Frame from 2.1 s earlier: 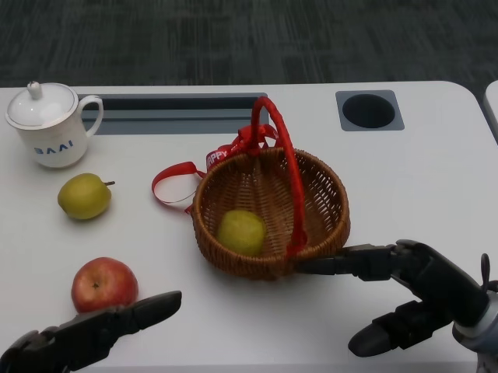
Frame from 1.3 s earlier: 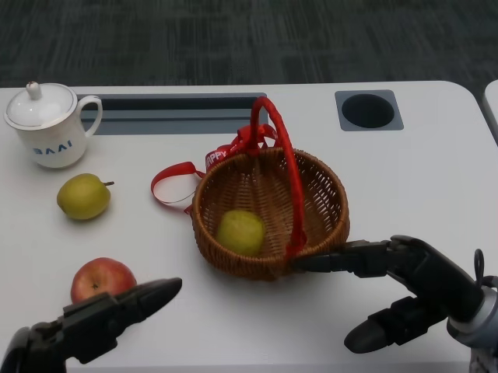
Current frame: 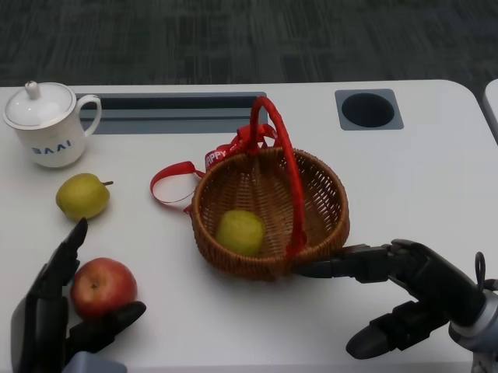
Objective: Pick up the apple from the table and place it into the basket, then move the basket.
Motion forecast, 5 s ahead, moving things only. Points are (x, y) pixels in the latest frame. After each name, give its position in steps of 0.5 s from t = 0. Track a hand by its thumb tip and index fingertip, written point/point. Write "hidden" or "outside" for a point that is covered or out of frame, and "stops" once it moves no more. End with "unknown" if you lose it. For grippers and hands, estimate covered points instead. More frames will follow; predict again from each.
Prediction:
red apple: (105, 289) (96, 274) (110, 260) (124, 246) (178, 207) (207, 179) (221, 165) (230, 161) (243, 158) (260, 190) (278, 239)
wicker basket with red handle: (271, 207) (271, 207) (271, 207) (271, 207) (271, 207) (271, 207) (263, 208) (254, 205) (259, 212) (264, 218) (265, 217)
green pear: (241, 234) (241, 234) (241, 234) (241, 234) (241, 234) (241, 234) (233, 232) (227, 224) (226, 229) (228, 230) (234, 223)
left robot hand: (144, 306)/(85, 220) (130, 301)/(72, 232) (147, 286)/(82, 215) (164, 270)/(93, 199) (208, 251)/(166, 142) (231, 224)/(204, 116) (239, 205)/(221, 113) (248, 199)/(232, 115) (258, 199)/(249, 108) (259, 199)/(250, 92) (249, 202)/(233, 83)
right robot hand: (348, 350)/(294, 270) (349, 350)/(296, 271) (347, 350)/(293, 275) (344, 350)/(289, 278) (343, 353)/(287, 284) (342, 360)/(285, 289) (340, 368)/(283, 297) (338, 371)/(282, 304) (336, 371)/(280, 307) (335, 371)/(280, 306) (340, 363)/(284, 295)

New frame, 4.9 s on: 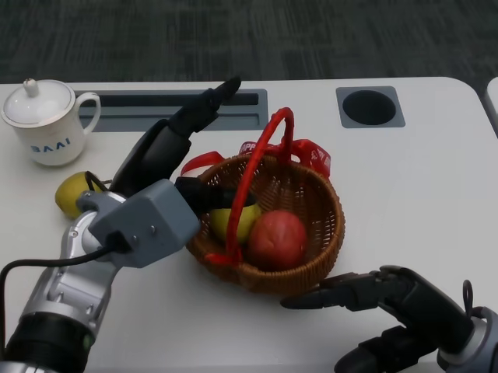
red apple: (277, 240) (286, 235) (286, 235) (288, 226) (292, 214) (296, 204) (297, 197) (307, 174) (355, 138) (378, 126) (374, 125)
wicker basket with red handle: (265, 217) (265, 217) (265, 217) (269, 211) (273, 205) (277, 202) (276, 199) (285, 177) (334, 134) (363, 123) (363, 129)
green pear: (234, 222) (234, 227) (234, 227) (238, 222) (241, 216) (256, 227) (261, 229) (269, 203) (311, 146) (338, 127) (330, 137)
left robot hand: (255, 199)/(239, 78) (207, 225)/(196, 113) (171, 272)/(167, 169) (172, 270)/(167, 169) (175, 266)/(169, 168) (178, 259)/(170, 161) (180, 255)/(168, 154) (184, 268)/(170, 164) (184, 321)/(171, 213) (188, 365)/(180, 256) (200, 359)/(194, 250)
right robot hand: (335, 369)/(282, 303) (365, 325)/(299, 247) (336, 298)/(275, 242) (327, 295)/(280, 245) (321, 293)/(290, 246) (318, 291)/(299, 248) (317, 286)/(286, 241) (312, 253)/(296, 217) (345, 201)/(334, 165) (360, 190)/(356, 145) (350, 200)/(344, 150)

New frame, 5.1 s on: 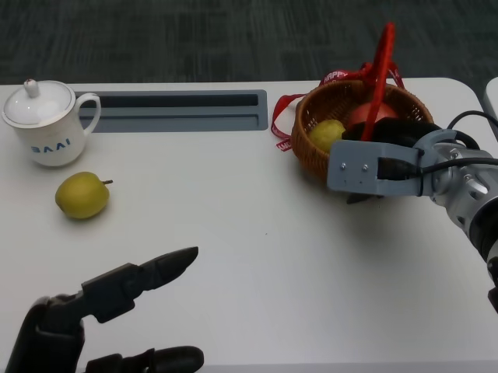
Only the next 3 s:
red apple: (373, 124) (377, 135) (390, 148) (390, 148) stops
left robot hand: (202, 357)/(197, 249) (209, 331)/(206, 230) (203, 314)/(202, 219) (188, 309)/(188, 213) (169, 308)/(168, 210) (164, 317)/(164, 219) (167, 333)/(167, 235)
right robot hand: (348, 202)/(342, 152) (378, 177)/(371, 107) (407, 156)/(399, 75) (432, 159)/(424, 80) (397, 222)/(388, 136) (318, 302)/(291, 225) (289, 313)/(253, 240)

